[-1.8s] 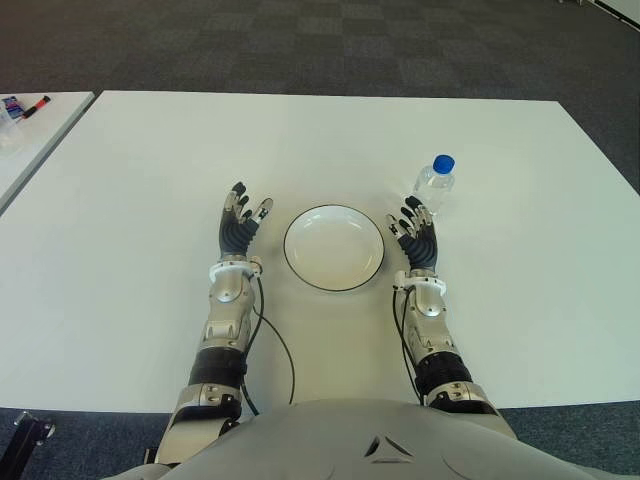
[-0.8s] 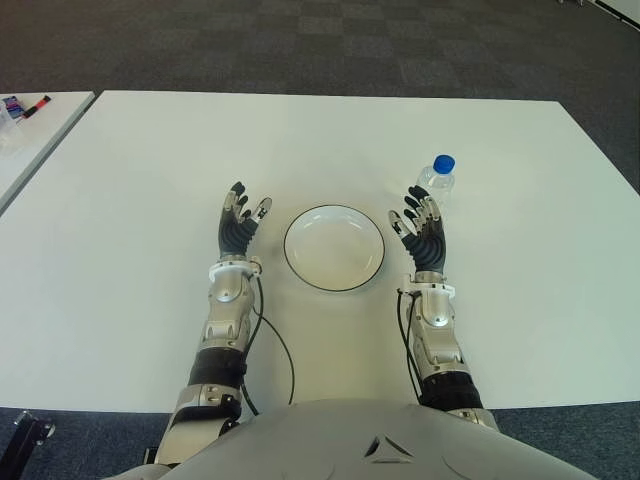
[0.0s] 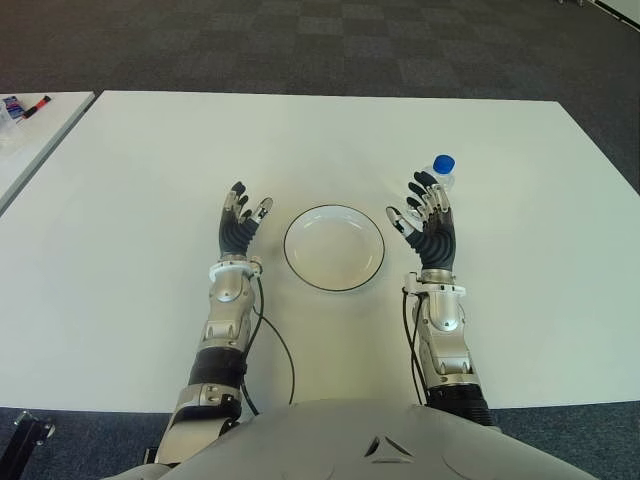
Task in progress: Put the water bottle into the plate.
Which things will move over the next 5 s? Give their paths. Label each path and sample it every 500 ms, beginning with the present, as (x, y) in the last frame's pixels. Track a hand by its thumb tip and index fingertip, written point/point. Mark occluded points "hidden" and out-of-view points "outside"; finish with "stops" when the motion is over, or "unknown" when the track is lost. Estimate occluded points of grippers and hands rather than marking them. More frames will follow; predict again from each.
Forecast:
right robot hand: (389, 209)/(419, 173) (393, 208)/(428, 167) (404, 209)/(453, 167) (418, 210)/(478, 169) (432, 209)/(496, 176) (447, 209)/(513, 186) (432, 208)/(491, 185) (431, 205)/(482, 188) (419, 208)/(471, 192) (411, 212)/(462, 194) (408, 213)/(455, 194)

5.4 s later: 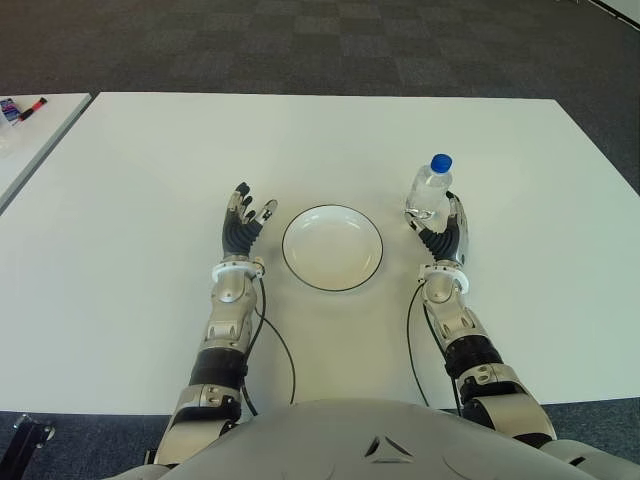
clear water bottle with blue cap: (428, 188) (421, 186) (415, 184) (413, 183) (411, 182) (410, 182) (409, 182) (408, 182) (408, 182) (408, 182) (396, 179)
right robot hand: (407, 214)/(449, 193) (401, 215)/(441, 192) (398, 214)/(433, 191) (396, 212)/(431, 189) (395, 209)/(428, 188) (394, 207)/(427, 187) (395, 203)/(427, 186) (398, 199)/(428, 185) (404, 193)/(430, 184) (405, 194)/(430, 184) (396, 194)/(417, 183)

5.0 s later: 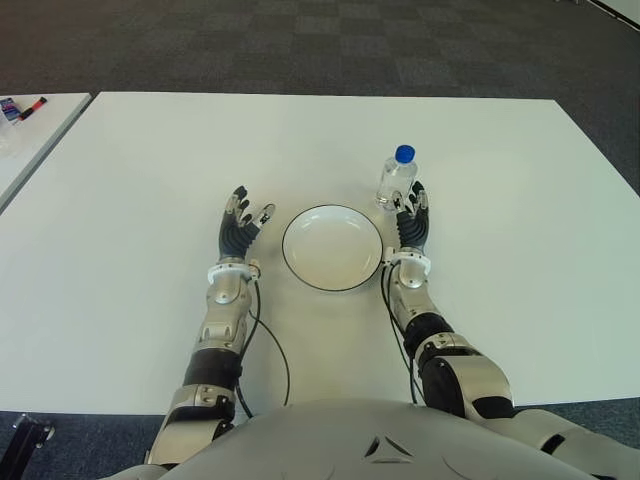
right robot hand: (396, 194)/(417, 183) (396, 194)/(416, 183) (396, 194)/(415, 183) (397, 194)/(414, 183) (394, 196)/(413, 181) (389, 197)/(410, 181) (384, 198)/(406, 180) (383, 198)/(404, 180) (381, 201)/(404, 180) (375, 207)/(404, 179) (372, 210)/(405, 178)

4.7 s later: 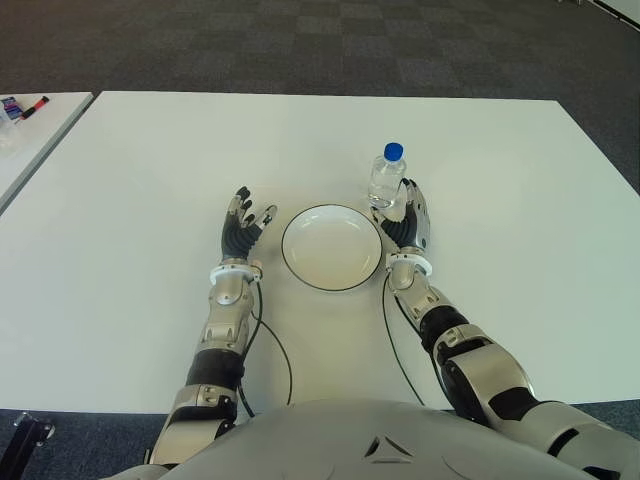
left robot hand: (274, 207)/(244, 188) (275, 207)/(244, 188) (276, 208)/(245, 188) (276, 209)/(245, 189) (276, 210)/(246, 190) (280, 211)/(250, 189) (284, 216)/(253, 193) (288, 219)/(256, 193) (290, 216)/(257, 191) (288, 213)/(257, 189) (287, 211)/(256, 187)
right robot hand: (373, 209)/(404, 179) (371, 210)/(405, 178) (371, 210)/(405, 178) (369, 212)/(403, 179) (369, 212)/(404, 180) (369, 211)/(404, 180) (369, 211)/(403, 180) (367, 211)/(401, 181) (366, 207)/(400, 176) (363, 204)/(398, 173) (361, 203)/(395, 172)

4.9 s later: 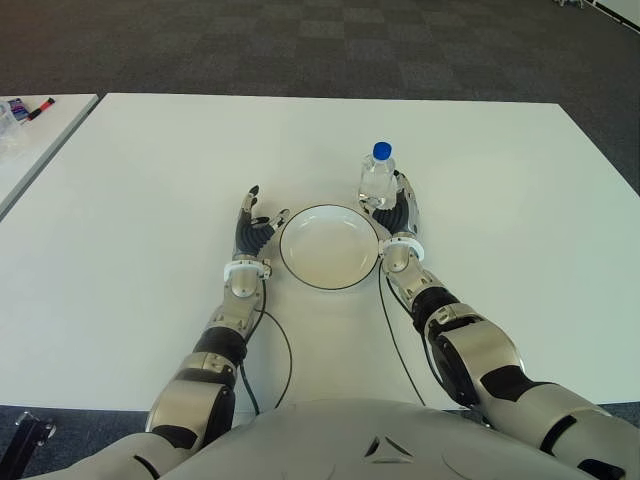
right robot hand: (361, 203)/(395, 172) (359, 201)/(393, 171) (356, 194)/(391, 163) (357, 179)/(393, 143) (357, 175)/(394, 137) (355, 171)/(394, 133) (354, 169)/(392, 132) (351, 174)/(385, 138) (349, 180)/(379, 146) (350, 182)/(377, 150) (351, 183)/(375, 153)

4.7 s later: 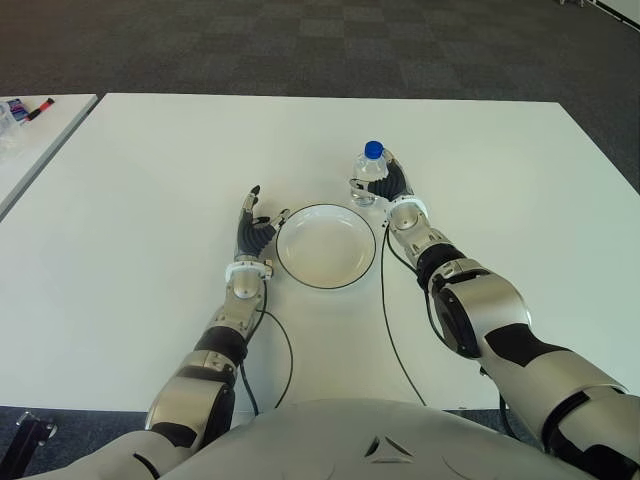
right robot hand: (351, 182)/(376, 151) (351, 184)/(375, 154) (350, 187)/(374, 158) (351, 186)/(374, 161) (352, 182)/(375, 164) (352, 176)/(378, 166) stops

